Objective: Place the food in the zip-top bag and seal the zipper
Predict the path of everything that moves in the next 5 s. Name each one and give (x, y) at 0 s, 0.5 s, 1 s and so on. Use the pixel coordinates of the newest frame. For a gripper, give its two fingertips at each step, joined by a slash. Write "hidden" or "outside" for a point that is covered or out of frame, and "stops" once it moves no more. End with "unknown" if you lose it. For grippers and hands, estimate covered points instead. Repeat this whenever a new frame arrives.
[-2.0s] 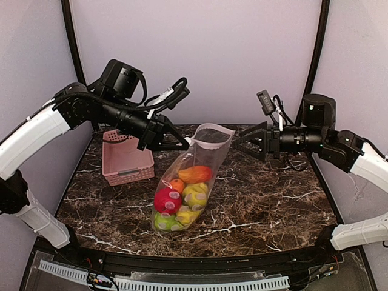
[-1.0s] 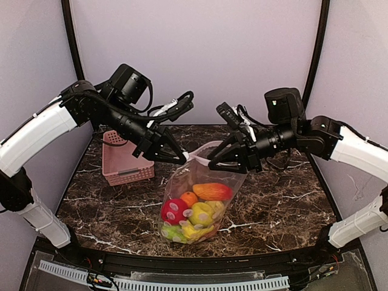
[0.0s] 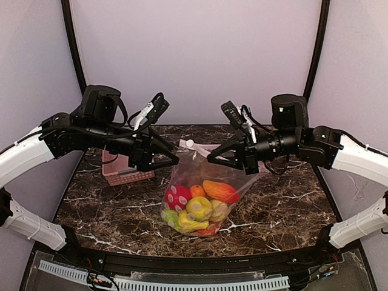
left gripper: (176, 149)/(179, 161) (187, 153)/(186, 157) (185, 150)/(185, 153) (184, 150)/(184, 153) (184, 151)/(184, 154) (184, 151)/(184, 154) (187, 155)/(186, 159) (188, 154)/(188, 157) (189, 153)/(188, 156) (187, 152)/(187, 155) (185, 150)/(184, 153)
right gripper: (207, 157)/(208, 160) (207, 157)/(208, 160) (207, 153)/(207, 160) (207, 134)/(205, 146) (196, 140)/(196, 147) (189, 146)/(189, 149) stops

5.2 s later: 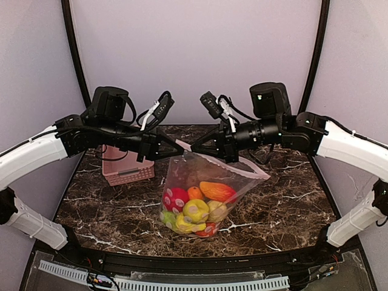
clear zip-top bag of toy food: (204, 189) (202, 187) (202, 186) (200, 186) (199, 186) (198, 185) (197, 185) (195, 185) (193, 184) (191, 184) (190, 184)
left gripper: (184, 149)/(184, 152) (181, 148)/(180, 151) (178, 146)/(177, 149) (176, 145)/(175, 148) (173, 145)/(173, 148) (170, 145)/(170, 147) (167, 144)/(167, 147) (164, 144)/(164, 146) (161, 143)/(161, 146) (158, 143)/(158, 145) (156, 143)/(155, 145)
right gripper: (191, 147)/(192, 150) (192, 148)/(193, 151) (194, 149)/(194, 152) (196, 151)/(197, 154) (199, 152)/(200, 155) (202, 153)/(203, 156) (205, 155)/(206, 158) (206, 155)/(206, 158) (206, 155)/(207, 158) stops

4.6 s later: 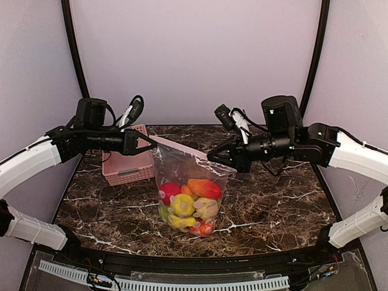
clear zip-top bag of toy food: (191, 184) (189, 184) (187, 183) (185, 183) (183, 183) (182, 182) (188, 180) (194, 177) (198, 177) stops
left gripper: (158, 143)/(157, 145) (155, 142)/(155, 145) (153, 142)/(152, 144) (151, 142)/(151, 144) (150, 142)/(149, 144) (149, 142)/(148, 144) (144, 142)/(144, 144) (140, 141)/(139, 144) (115, 148)/(115, 154) (98, 161)/(99, 170) (95, 173)/(96, 181)
right gripper: (207, 155)/(208, 158) (209, 156)/(210, 159) (212, 156)/(212, 159) (213, 156)/(214, 159) (215, 157)/(216, 160) (217, 157)/(218, 160) (224, 149)/(225, 152) (232, 141)/(232, 144) (257, 143)/(258, 146) (280, 153)/(281, 162) (293, 161)/(294, 178)

